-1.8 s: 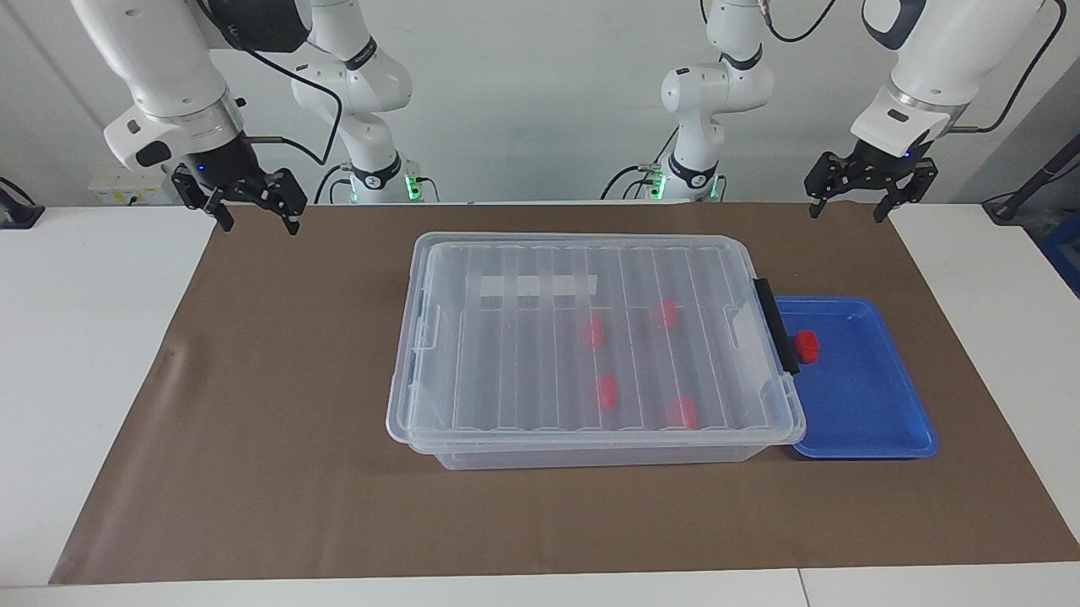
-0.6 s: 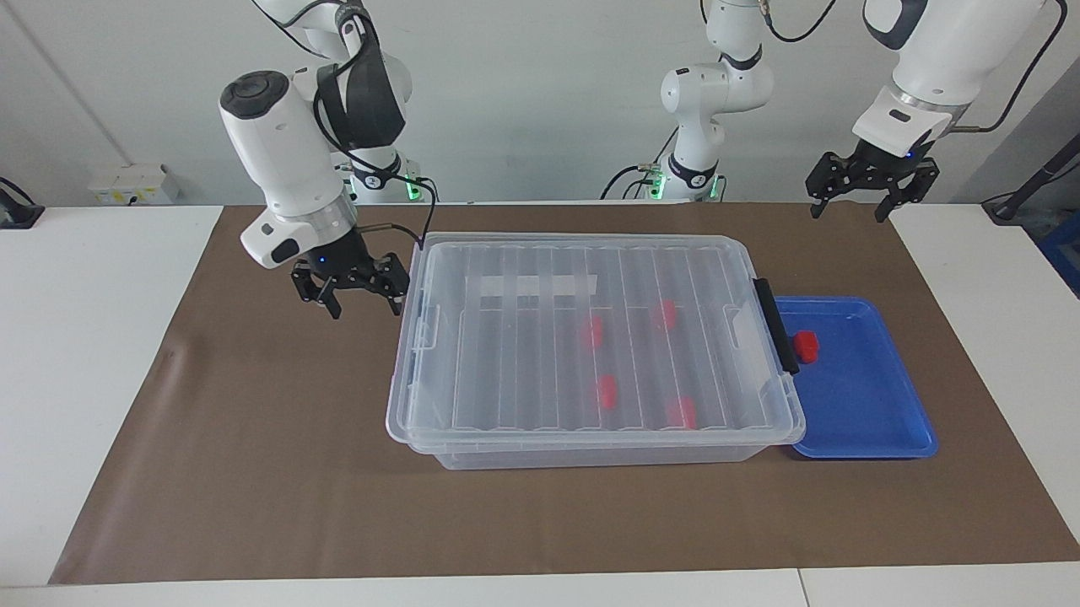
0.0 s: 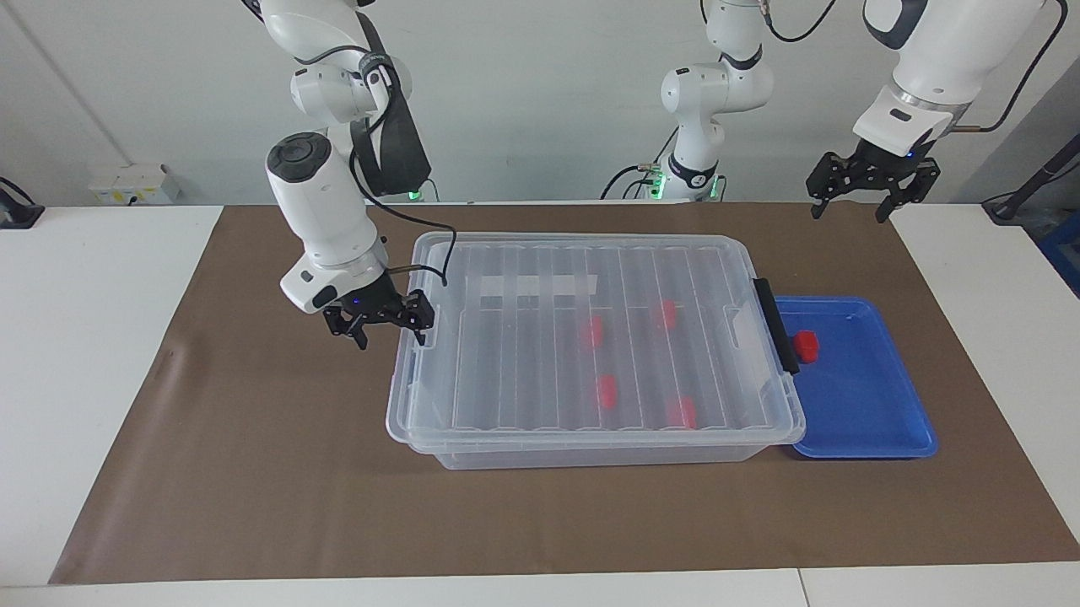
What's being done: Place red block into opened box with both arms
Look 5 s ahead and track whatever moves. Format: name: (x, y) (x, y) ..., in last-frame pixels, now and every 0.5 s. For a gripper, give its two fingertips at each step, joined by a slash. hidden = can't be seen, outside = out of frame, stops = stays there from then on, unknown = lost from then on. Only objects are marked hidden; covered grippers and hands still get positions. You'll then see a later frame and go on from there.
clear plastic box lid: (591, 334) (580, 336) (547, 337) (522, 337) (506, 336) (491, 336) (475, 335) (460, 334) stops
red block: (807, 346) (807, 346) (807, 346) (807, 346) (807, 346) (807, 346) (807, 346) (807, 347) (816, 342) (843, 307) (785, 308)
robot's left gripper: (820, 214)/(880, 217) (825, 214)/(885, 217) (834, 246)/(891, 246) (832, 295)/(886, 294) (829, 341)/(879, 338) (806, 341)/(847, 333) (786, 351)/(823, 339) (790, 351)/(814, 347) (804, 346)/(819, 344) (845, 296)/(860, 292) (761, 307)/(774, 299)
robot's right gripper: (366, 345)/(420, 342) (345, 350)/(401, 348) (316, 351)/(372, 352) (291, 349)/(348, 353) (270, 349)/(327, 353) (256, 347)/(315, 351) (244, 344)/(303, 349) (221, 343)/(281, 347) (220, 341)/(280, 346) (213, 326)/(276, 331) (198, 258)/(263, 265)

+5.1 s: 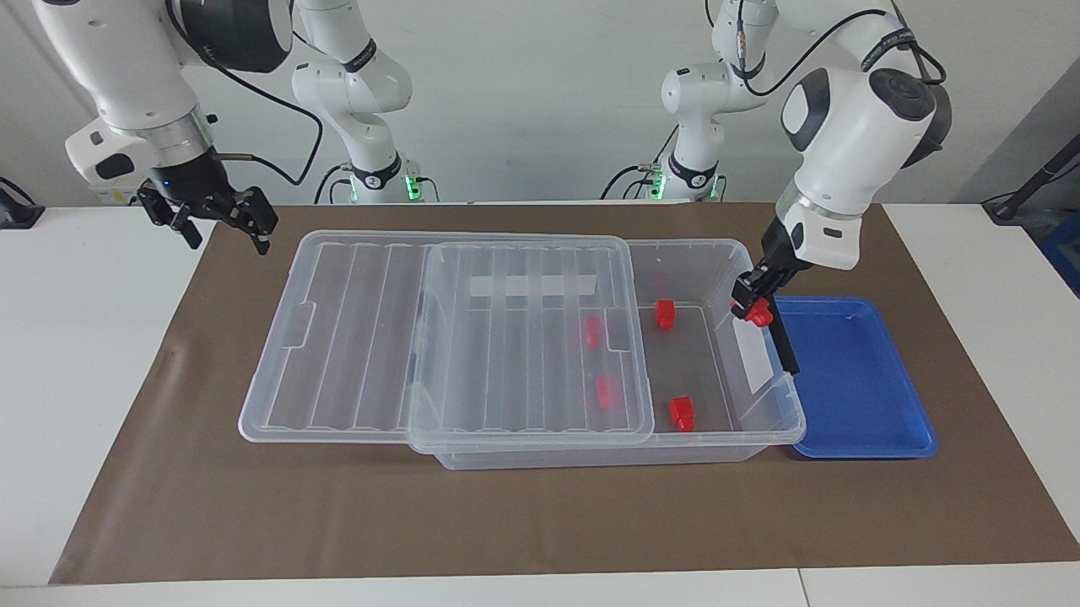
red block: (759, 312) (708, 334) (698, 340) (681, 358) (675, 369) stops
robot's left gripper: (743, 313)/(755, 305) (693, 337)/(707, 331) (684, 344)/(698, 338) (668, 361)/(682, 356) (663, 373)/(677, 368) (656, 373)/(685, 362) (662, 348)/(701, 330) (692, 303)/(735, 282) (795, 264)/(848, 252) (812, 258)/(867, 250) (818, 252)/(874, 245)
robot's right gripper: (199, 245)/(263, 251) (203, 228)/(262, 235) (203, 229)/(263, 235) (203, 229)/(263, 235) (203, 229)/(263, 235) (204, 229)/(263, 236) (205, 229)/(263, 236) (227, 239)/(248, 241) (208, 280)/(208, 280) (231, 346)/(232, 346) (262, 362)/(263, 362)

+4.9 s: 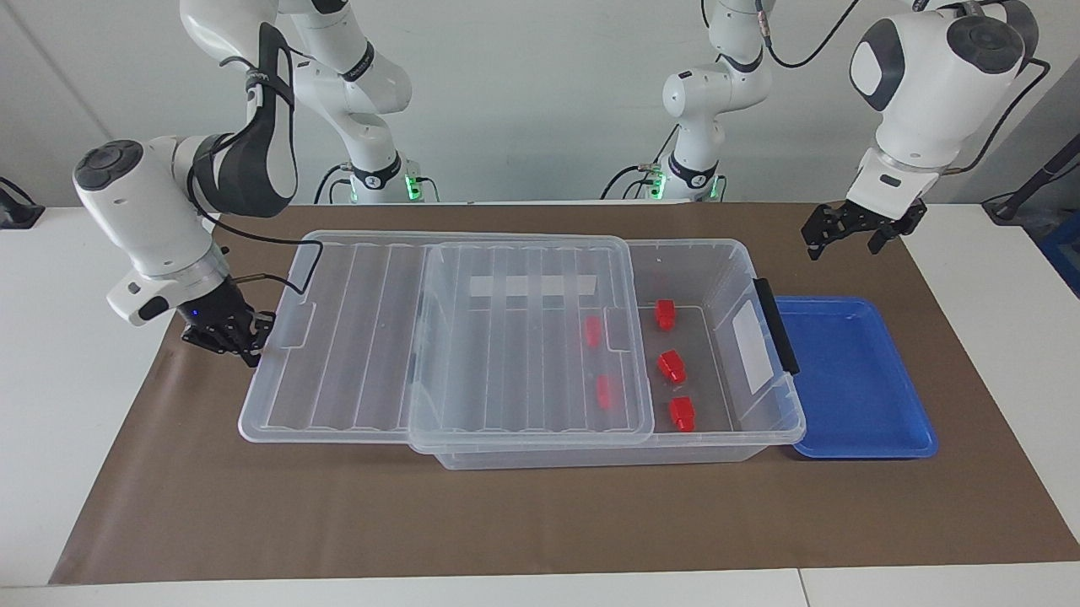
clear plastic box lid: (456, 334) (484, 334) (517, 334) (554, 334) (572, 334) (581, 333) (591, 332) stops
robot's left gripper: (817, 255)/(872, 249) (839, 226)/(897, 219) (828, 221)/(887, 217) (831, 218)/(890, 215) (831, 218)/(890, 215) (831, 218)/(890, 215) (830, 218)/(889, 215) (829, 219)/(888, 217) (815, 219)/(875, 218) stops
robot's right gripper: (255, 362)/(255, 362) (289, 363)/(290, 362) (324, 361)/(325, 360) (367, 357)/(368, 357) (383, 354)/(383, 354) (394, 351)/(395, 351) (399, 350)/(399, 350) (369, 350)/(369, 350) (295, 319)/(321, 320) (233, 237)/(294, 243) (219, 217)/(278, 225)

